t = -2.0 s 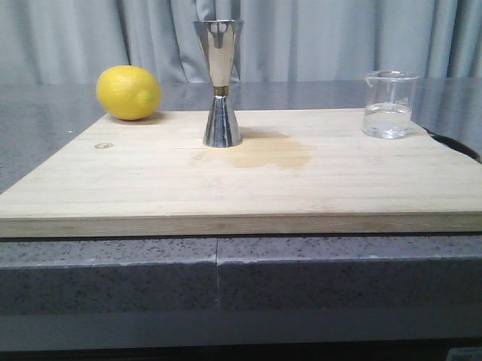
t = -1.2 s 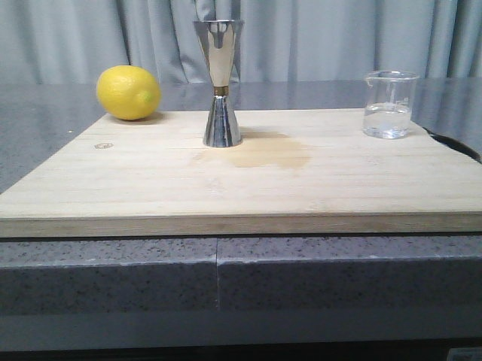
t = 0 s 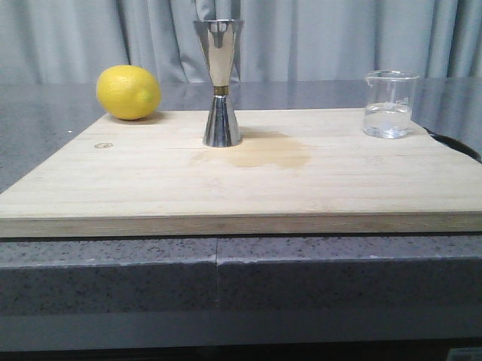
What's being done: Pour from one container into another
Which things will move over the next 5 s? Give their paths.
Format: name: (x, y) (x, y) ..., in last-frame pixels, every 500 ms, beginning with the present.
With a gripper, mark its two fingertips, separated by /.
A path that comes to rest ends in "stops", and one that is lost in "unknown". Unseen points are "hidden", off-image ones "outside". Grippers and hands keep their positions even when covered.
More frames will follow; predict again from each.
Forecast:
robot's left gripper: outside outside outside outside outside outside (75, 44)/(96, 42) (111, 59)/(125, 58) (193, 74)/(206, 78) (248, 82)/(262, 90) (251, 82)/(262, 87)

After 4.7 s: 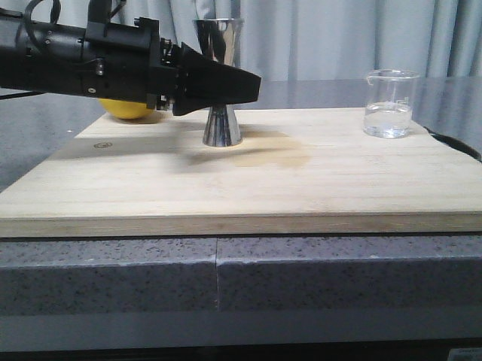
steel double-cone jigger: (221, 83) (221, 83) (222, 80) (223, 71) (223, 55) (224, 41) (224, 36) stops
robot's left gripper: (249, 81)/(264, 88) (253, 83)/(260, 86) (255, 72)/(261, 75) (255, 72)/(261, 74) (255, 44)/(261, 46) (257, 27)/(263, 28) stops
robot's right gripper: outside outside outside outside outside outside outside outside outside (473, 93)/outside (442, 102)/outside

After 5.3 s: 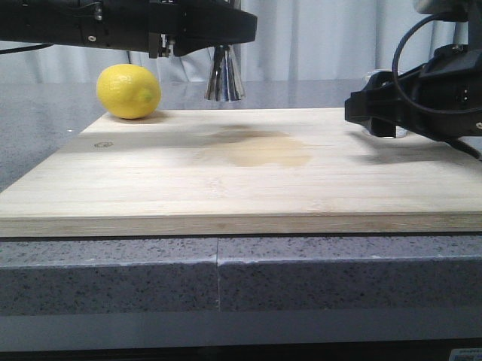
robot's right gripper: (436, 113)/(477, 113) (437, 109)/(470, 109) (422, 15)/(454, 10) outside outside outside outside outside outside outside outside

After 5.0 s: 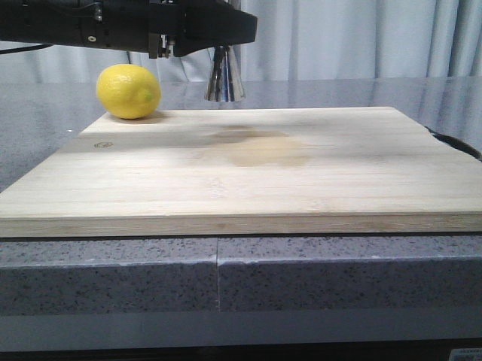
small clear glass beaker: hidden hidden hidden hidden hidden hidden (374, 73) (364, 96) (362, 101) stops
robot's right gripper: outside outside outside outside outside (448, 27)/(480, 24) (430, 82)/(462, 80) (417, 106)/(449, 104) (425, 84)/(476, 82) outside outside

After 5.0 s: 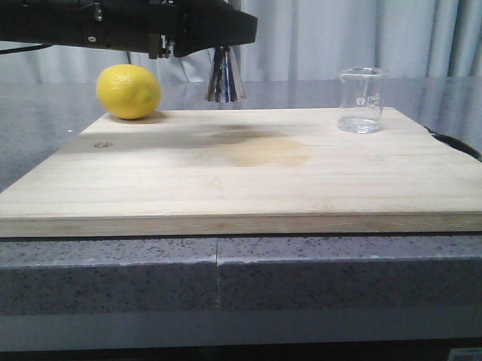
steel double-cone jigger: (224, 37) (224, 38) (227, 73) (226, 81) stops
robot's left gripper: (257, 28)/(263, 29) (257, 28)/(263, 29) (258, 66)/(263, 70) (258, 77)/(264, 81) (255, 74)/(268, 84) (235, 88)/(246, 95) (151, 75)/(157, 84) outside outside outside outside

